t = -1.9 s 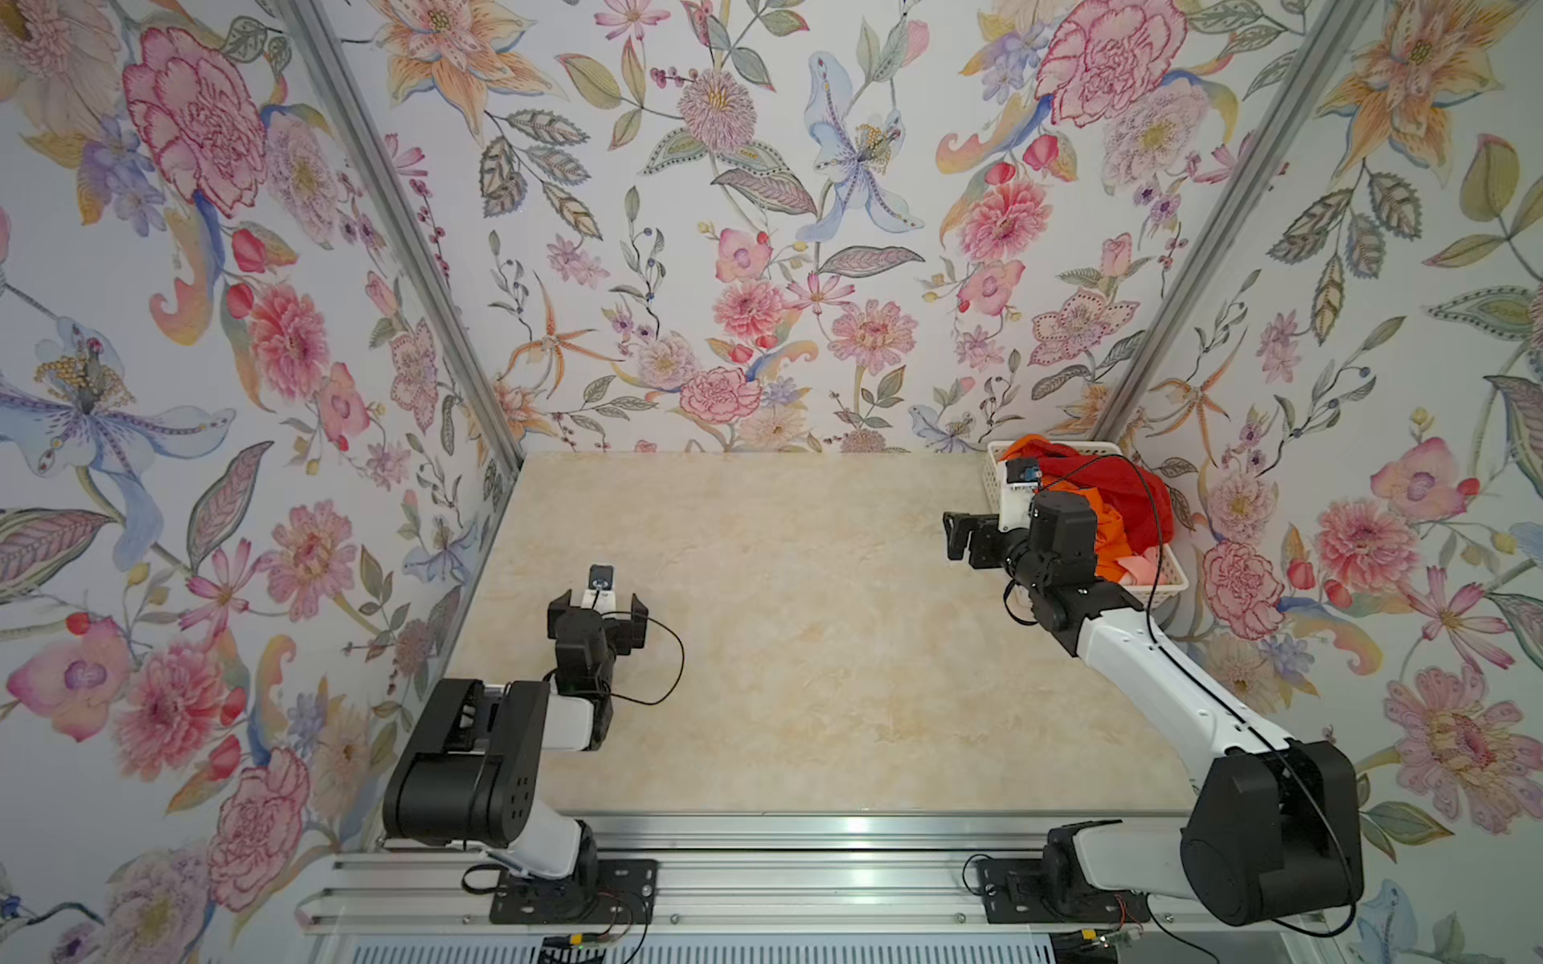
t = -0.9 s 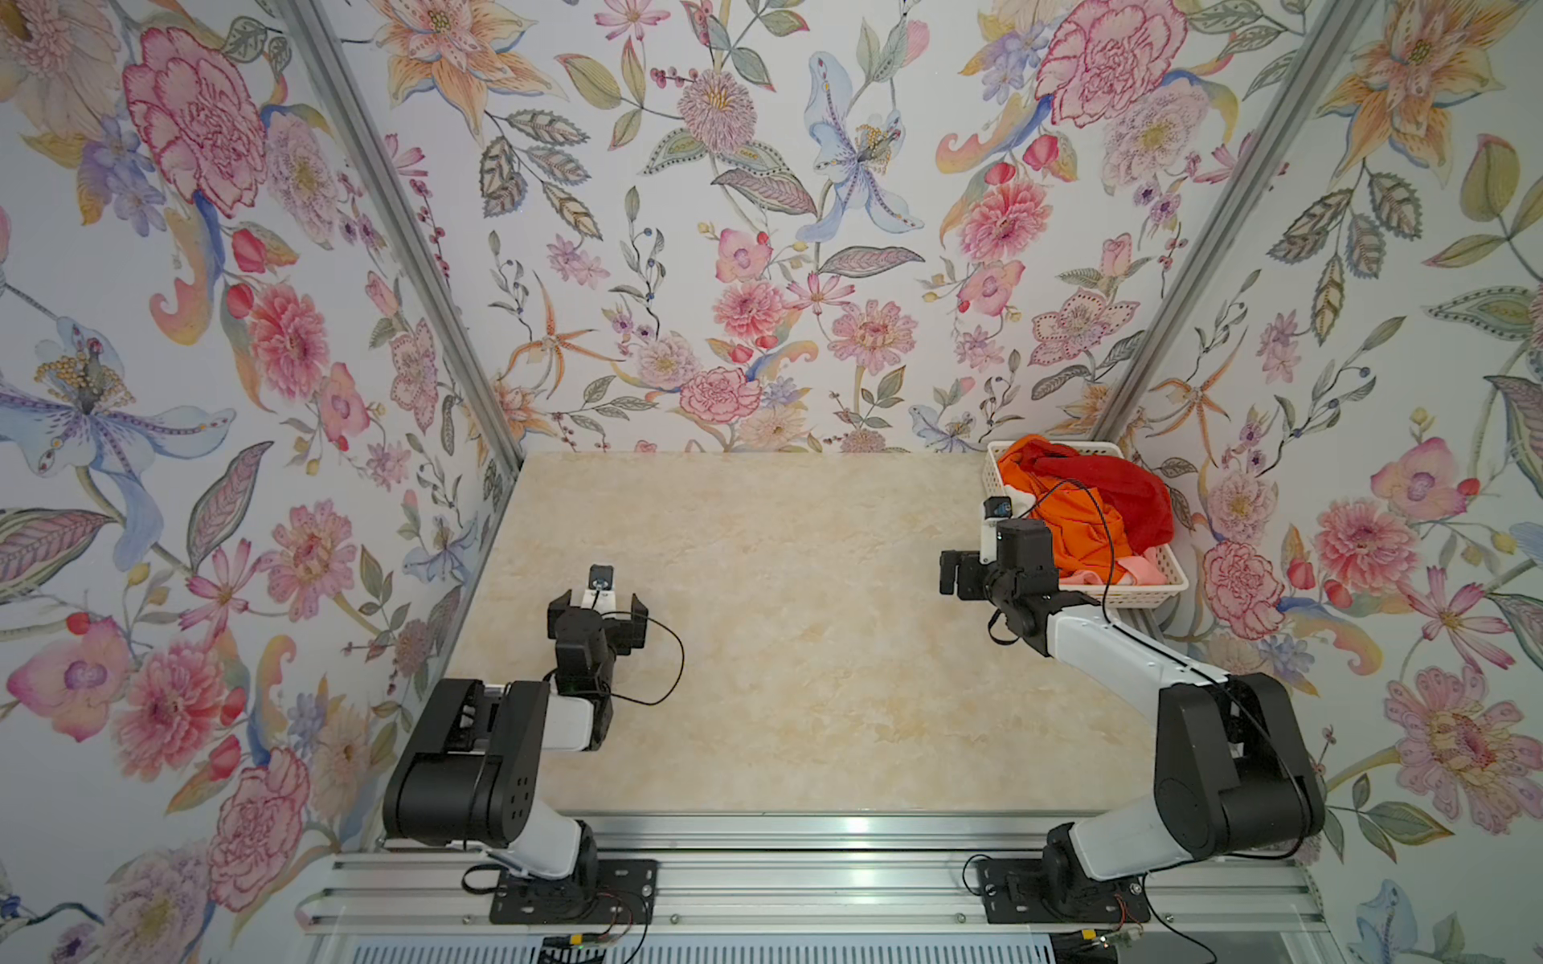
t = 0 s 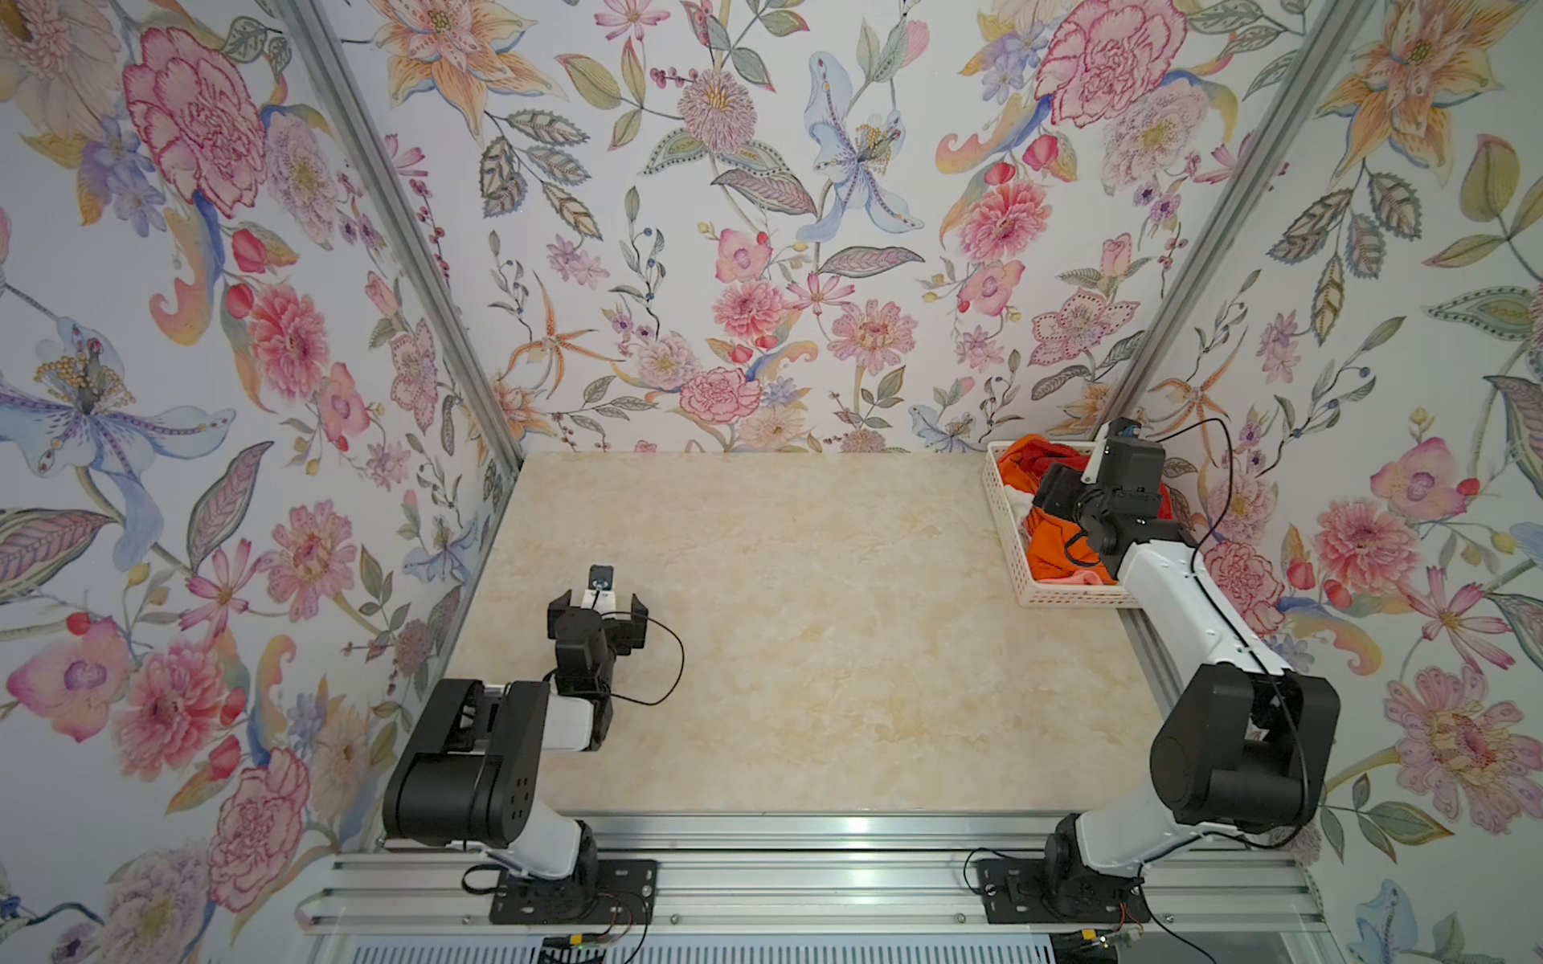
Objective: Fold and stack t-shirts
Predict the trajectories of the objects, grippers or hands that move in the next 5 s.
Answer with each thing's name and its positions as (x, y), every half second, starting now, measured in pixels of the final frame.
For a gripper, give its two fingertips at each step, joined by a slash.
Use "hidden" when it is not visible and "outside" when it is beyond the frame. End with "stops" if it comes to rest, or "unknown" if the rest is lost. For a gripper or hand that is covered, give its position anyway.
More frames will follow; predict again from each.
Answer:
orange t-shirt: (1070, 521) (1070, 521) (1070, 520) (1065, 517) (977, 533) (889, 550) (803, 577) (722, 636) (711, 643) stops
robot's left gripper: (572, 594)/(633, 598) (572, 594)/(633, 598) (572, 594)/(633, 598) (572, 594)/(633, 598) (572, 594)/(633, 598) (572, 594)/(633, 598) (572, 594)/(633, 598) (572, 594)/(633, 598) (569, 563)/(635, 567) (624, 575)/(677, 578) (722, 662)/(749, 674)
robot's right gripper: (1046, 477)/(1091, 493) (1044, 527)/(1086, 541) (1051, 533)/(1077, 541) (1079, 501)/(1081, 501) (1003, 350)/(1005, 349) (837, 425)/(838, 424) (775, 518)/(777, 517) (811, 555)/(861, 528) (853, 541)/(907, 524) (833, 561)/(881, 547) (829, 589)/(876, 574)

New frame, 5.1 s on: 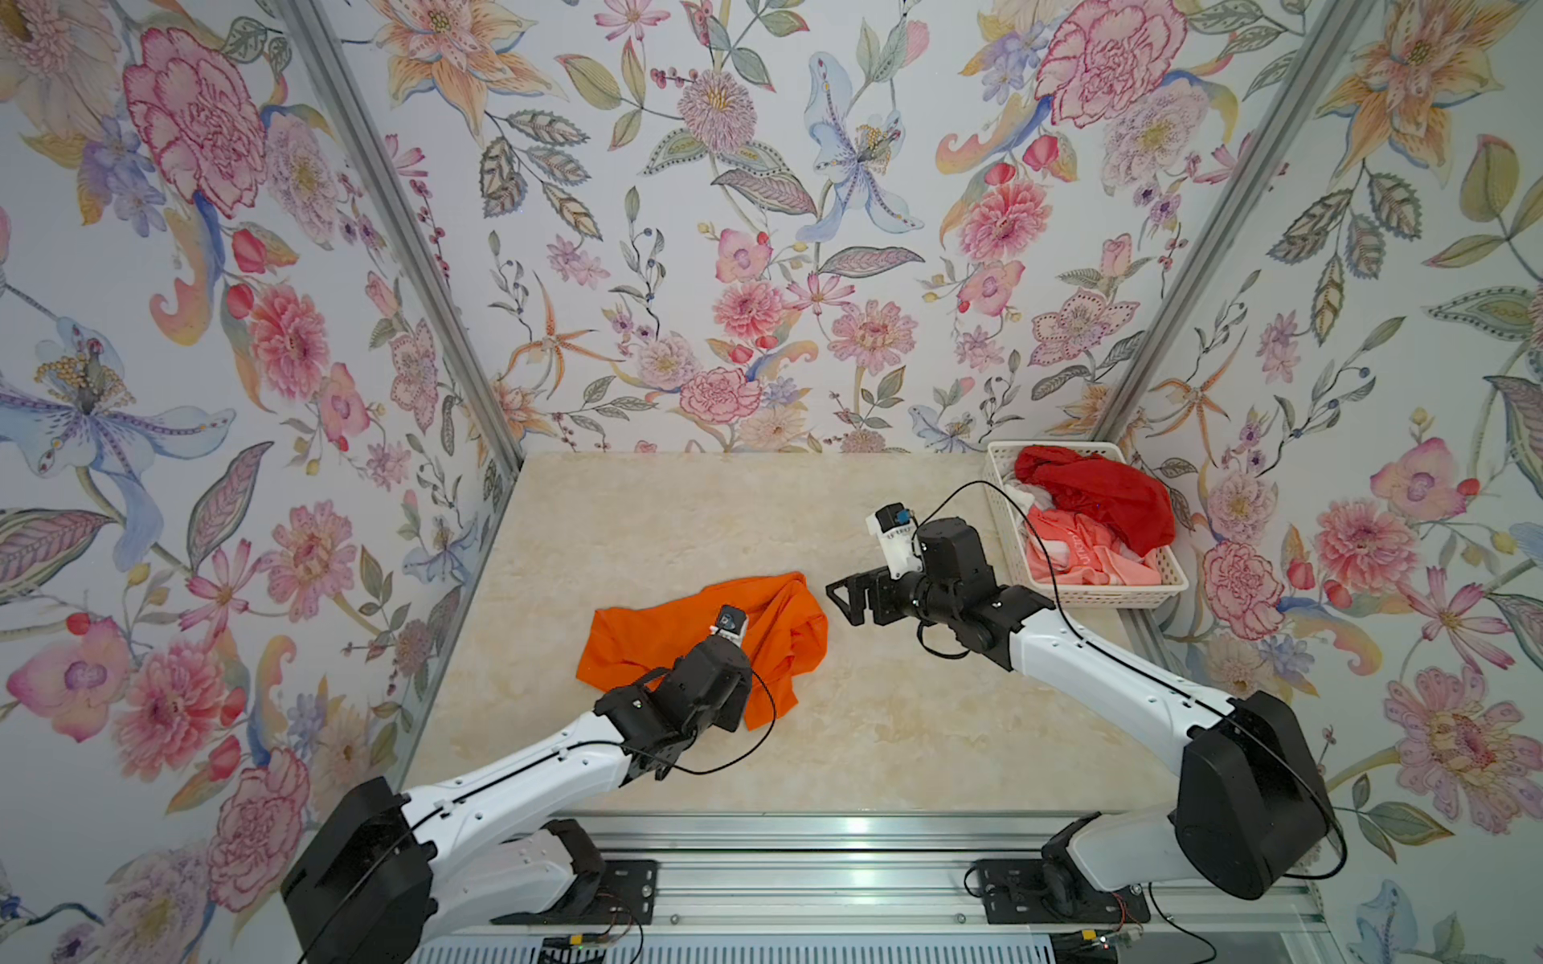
orange t-shirt: (711, 643) (711, 643) (711, 643) (711, 643) (711, 643) (711, 643) (711, 643) (713, 641) (716, 626) (704, 614) (692, 607)
robot's left gripper: (716, 668)/(743, 679) (712, 662)/(742, 668) (715, 691)/(734, 711) (735, 711)/(761, 726) (712, 745)/(742, 745) (744, 736)/(766, 732) (755, 725)/(778, 720) (774, 705)/(776, 704) (746, 502)/(748, 503) (704, 495)/(706, 496) (667, 420)/(669, 420)
robot's right gripper: (829, 589)/(876, 574) (825, 595)/(872, 579) (825, 599)/(872, 582) (825, 602)/(872, 585) (827, 599)/(874, 580) (830, 602)/(878, 583) (832, 607)/(880, 587) (834, 608)/(882, 588) (807, 647)/(852, 630) (740, 719)/(778, 682) (708, 746)/(743, 707)

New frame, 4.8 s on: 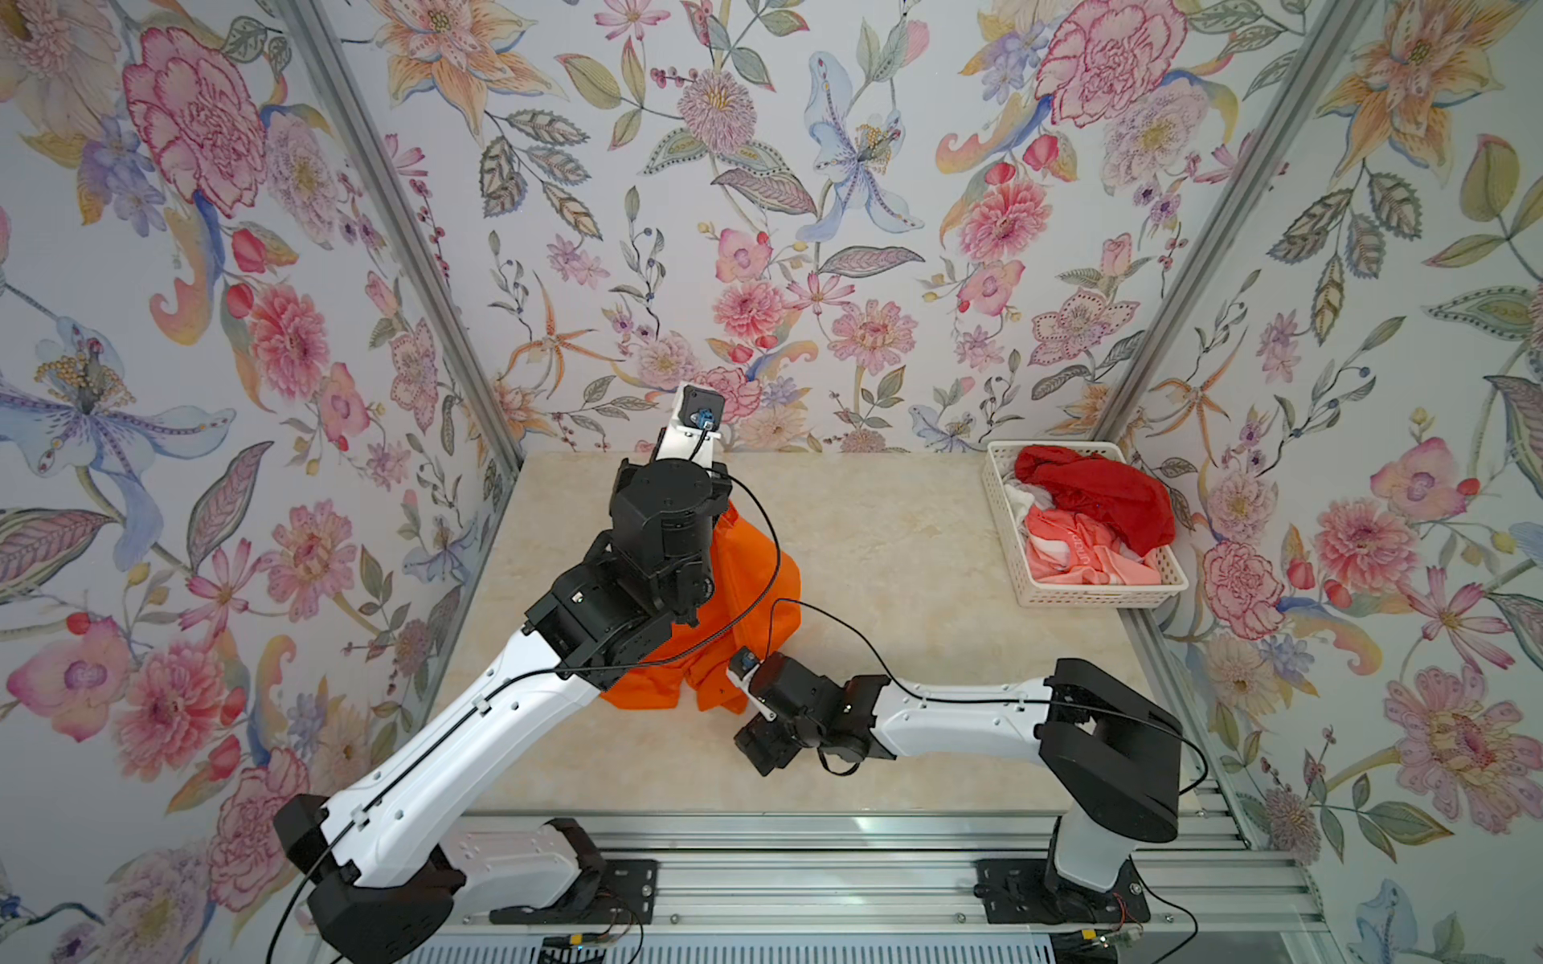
robot's left gripper: (666, 434)/(668, 435) (645, 415)/(648, 415) (633, 408)/(635, 408) (631, 418)/(633, 418) (624, 418)/(626, 419) (614, 419)/(616, 419) (591, 406)/(593, 406) (635, 420)/(637, 420) (650, 433)/(652, 433) stops
robot's right gripper: (739, 744)/(778, 704) (696, 731)/(725, 703) (684, 718)/(707, 698) (679, 681)/(686, 676) (735, 665)/(736, 664) (846, 578)/(848, 578) (907, 609)/(963, 591) (881, 630)/(936, 624) (717, 689)/(749, 671) (745, 684)/(777, 683) (687, 678)/(714, 678)

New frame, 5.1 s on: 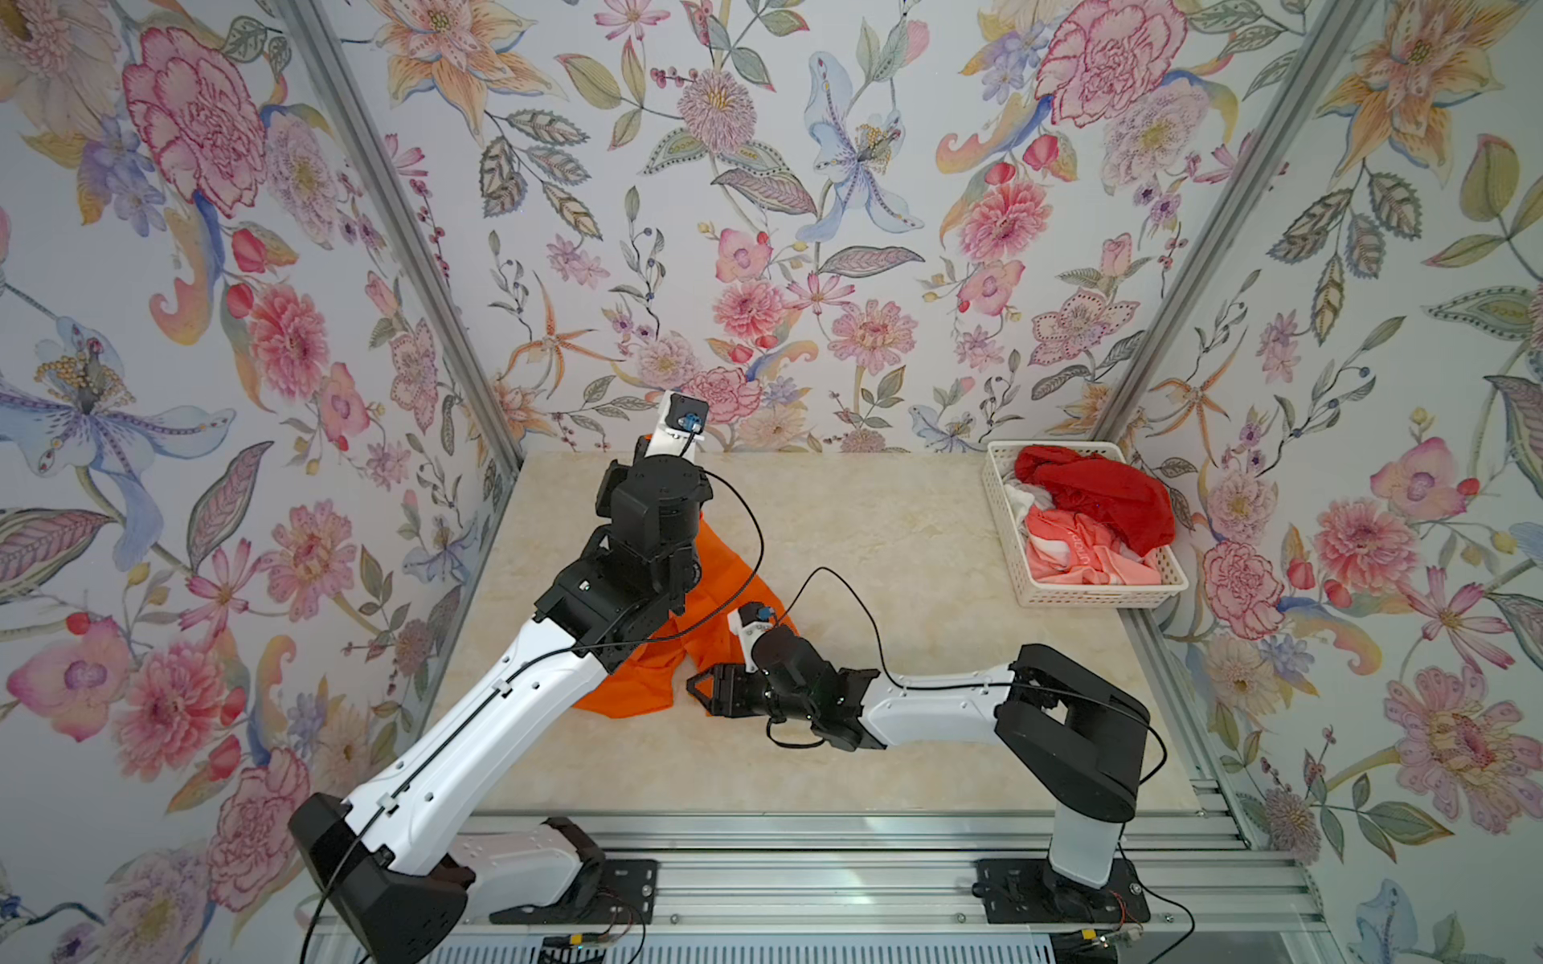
orange t-shirt: (687, 627) (684, 626) (681, 625) (680, 624) (680, 624) (680, 624) (680, 624) (682, 619) (702, 615) (746, 613) (790, 612)
robot's left gripper: (644, 443)/(647, 443) (641, 446)/(643, 446) (637, 448)/(640, 448) (636, 450)/(638, 450) (636, 450)/(638, 450) (636, 452)/(638, 452) (633, 452)/(635, 453) (574, 449)/(577, 449) (434, 459)/(437, 458) (564, 453)/(567, 453) (555, 452)/(558, 452)
robot's right gripper: (688, 685)/(715, 684) (701, 693)/(728, 696) (687, 687)/(712, 689) (701, 663)/(726, 668) (680, 674)/(701, 675) (684, 664)/(702, 663) (695, 659)/(696, 658) (812, 587)/(813, 587) (950, 602)/(953, 601) (1105, 550)/(1107, 550) (1027, 575)/(1029, 574)

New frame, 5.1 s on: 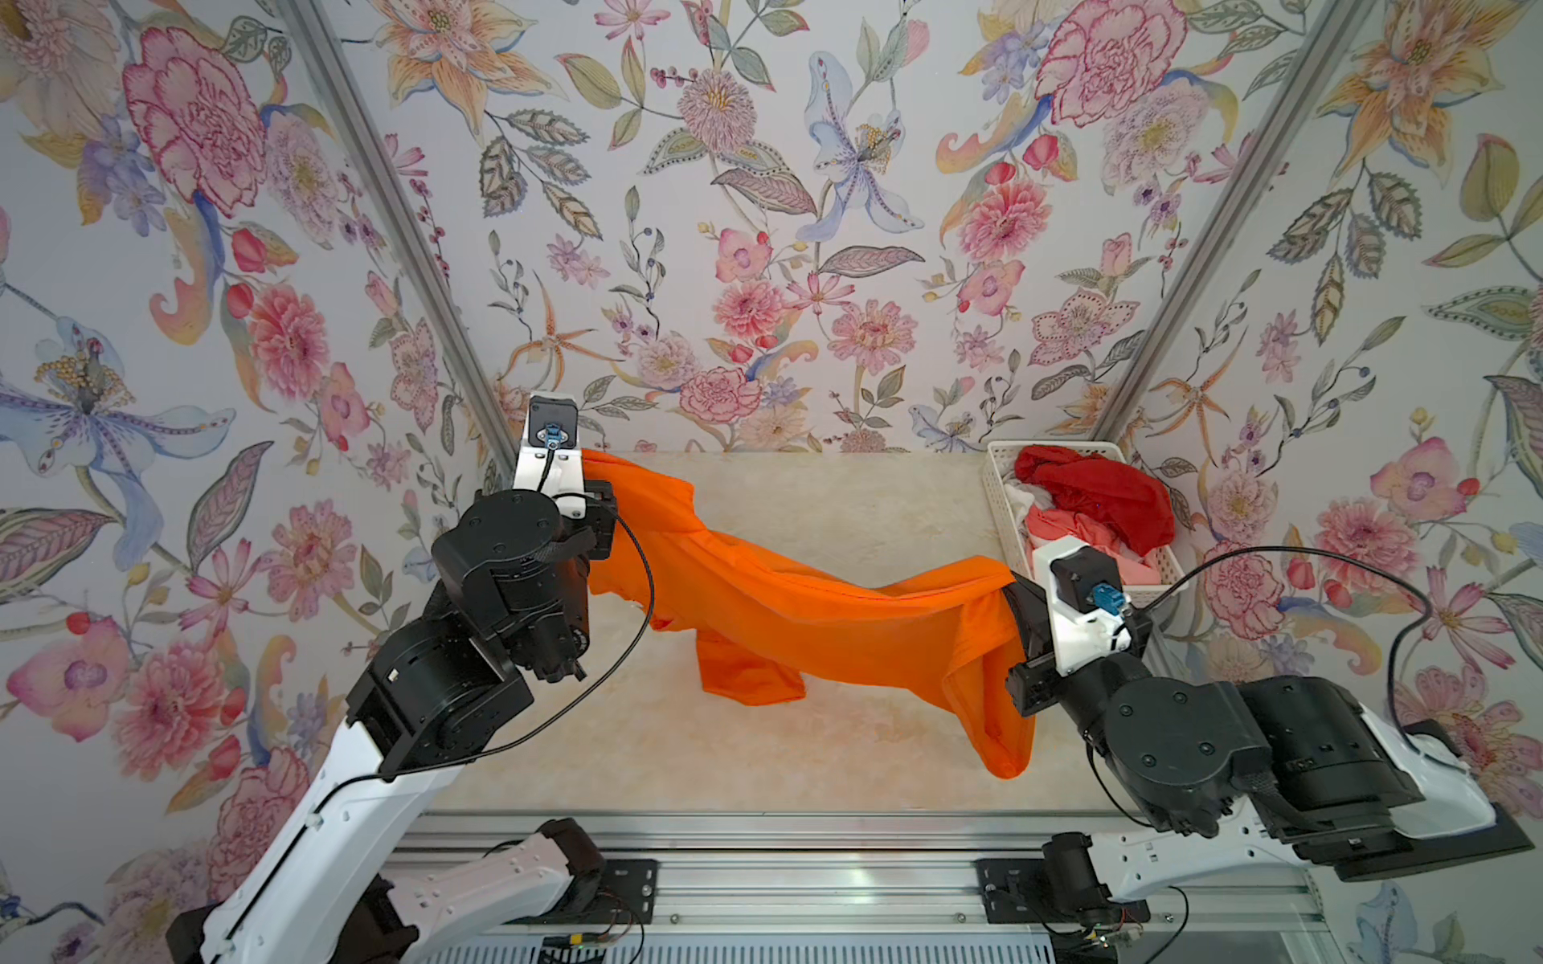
orange t-shirt: (796, 612) (813, 621) (778, 596) stops
robot's left gripper: (552, 451)/(555, 451) (650, 446)/(652, 447) (572, 426)/(609, 424) (610, 420)/(668, 426) (662, 625)/(707, 621) (664, 726)/(700, 715) (674, 682)/(703, 672) (629, 470)/(666, 470) (602, 549)/(636, 544) (620, 556)/(652, 550) (657, 561)/(669, 560)
robot's right gripper: (1003, 577)/(1006, 576) (989, 506)/(991, 505) (910, 450)/(967, 446) (898, 441)/(954, 442) (902, 633)/(950, 639) (914, 673)/(961, 688) (929, 625)/(943, 630) (901, 417)/(937, 414) (887, 505)/(918, 509) (858, 494)/(882, 501) (844, 511)/(845, 511)

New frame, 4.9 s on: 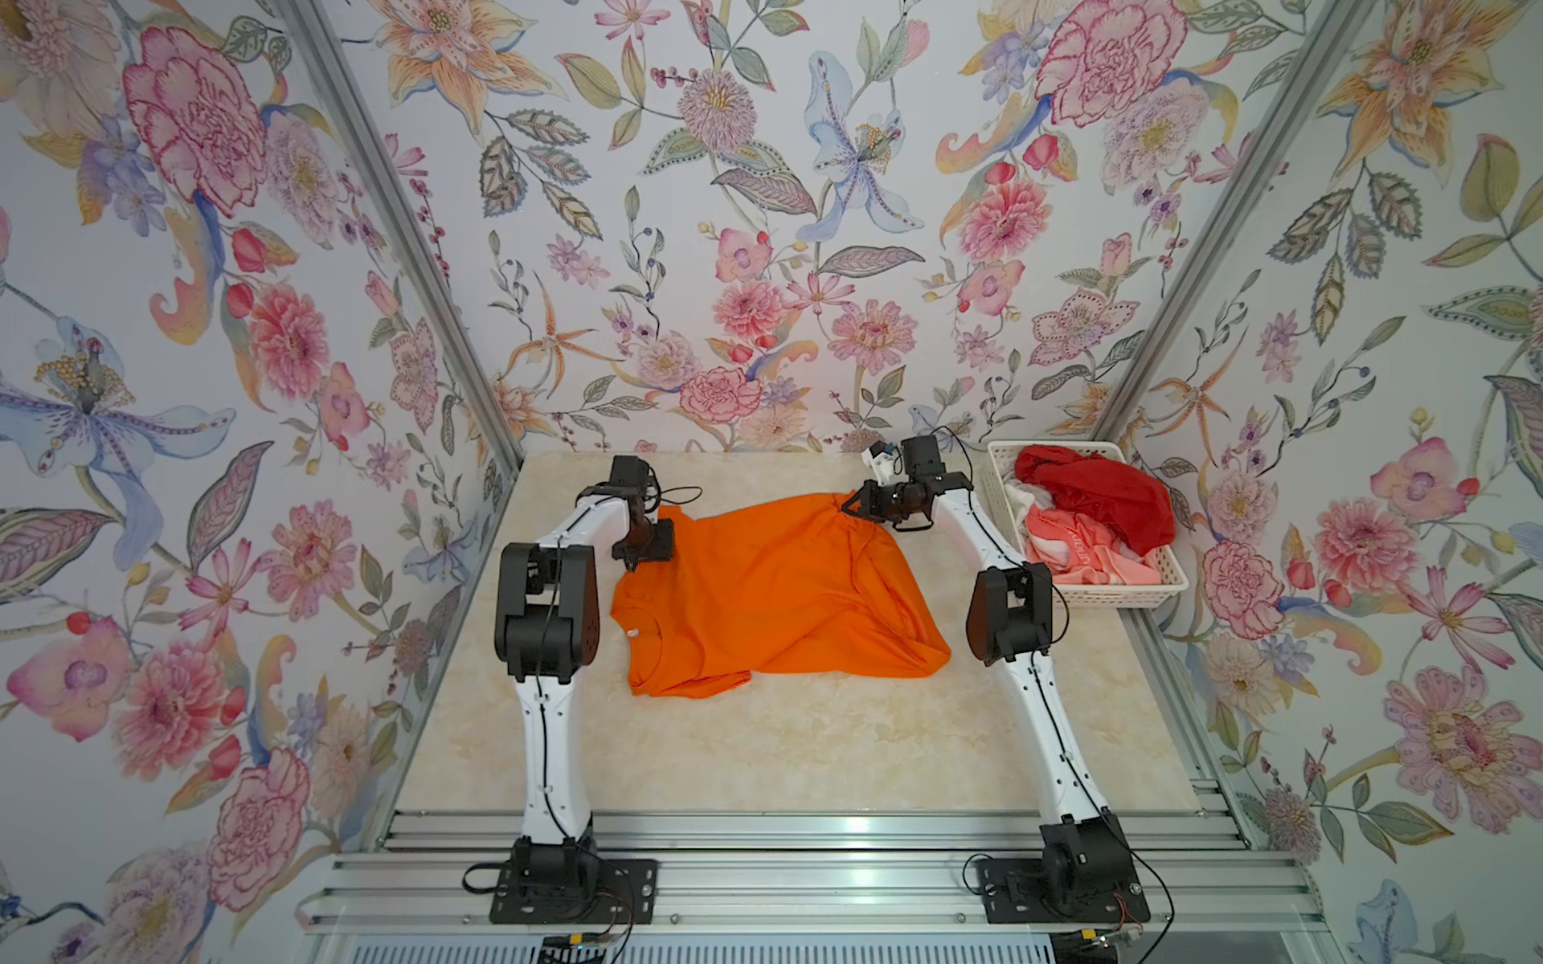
orange t-shirt: (771, 593) (780, 633) (789, 673) (798, 713) (798, 713) (798, 713) (765, 628) (748, 550) (766, 604) (758, 575) (765, 602)
robot's left gripper: (652, 557)/(671, 555) (672, 638)/(680, 639) (603, 639)/(661, 625) (598, 678)/(644, 650) (615, 628)/(641, 607) (642, 620)/(643, 619) (593, 506)/(595, 506) (521, 441)/(524, 441) (485, 451)/(488, 450) (476, 411)/(479, 411) (398, 430)/(402, 431)
robot's right gripper: (843, 509)/(844, 509) (879, 575)/(880, 575) (866, 600)/(888, 600) (899, 576)/(922, 577) (901, 581)/(922, 584) (879, 591)/(881, 592) (900, 516)/(901, 516) (1016, 498)/(1018, 496) (1011, 498)/(1013, 497) (1063, 508)/(1064, 507) (1149, 523)/(1151, 521)

